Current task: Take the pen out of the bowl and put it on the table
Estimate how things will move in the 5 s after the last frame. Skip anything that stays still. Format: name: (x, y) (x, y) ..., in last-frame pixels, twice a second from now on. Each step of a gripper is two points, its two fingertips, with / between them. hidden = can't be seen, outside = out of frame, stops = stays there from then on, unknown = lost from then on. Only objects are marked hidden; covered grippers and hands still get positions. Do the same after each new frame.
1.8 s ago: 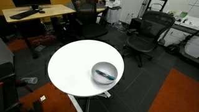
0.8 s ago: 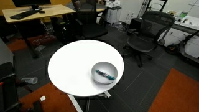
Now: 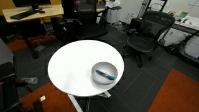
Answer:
gripper: (71, 26)/(69, 13) (81, 38)/(83, 25) (87, 50)/(92, 38) (90, 58)/(96, 47) (95, 66)/(101, 55) (100, 72)/(105, 62) (102, 77)/(107, 67) (103, 79)/(108, 69) (103, 80)/(107, 72) (106, 77)/(107, 75) (108, 76)/(108, 74)

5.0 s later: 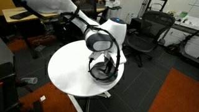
teal and black pen: (108, 72) (109, 65) (105, 56) (100, 49) (98, 49) (98, 51) (98, 53) (98, 56) (98, 59) stops
gripper: (108, 76)/(108, 74) (110, 69)/(111, 67) (107, 58)/(107, 57) (102, 52)/(102, 50) (98, 49)/(98, 47) (98, 52)/(98, 51) (99, 56)/(99, 55) (100, 58)/(101, 53) (100, 54)/(99, 47) (99, 48)/(98, 41) (95, 45)/(92, 37)

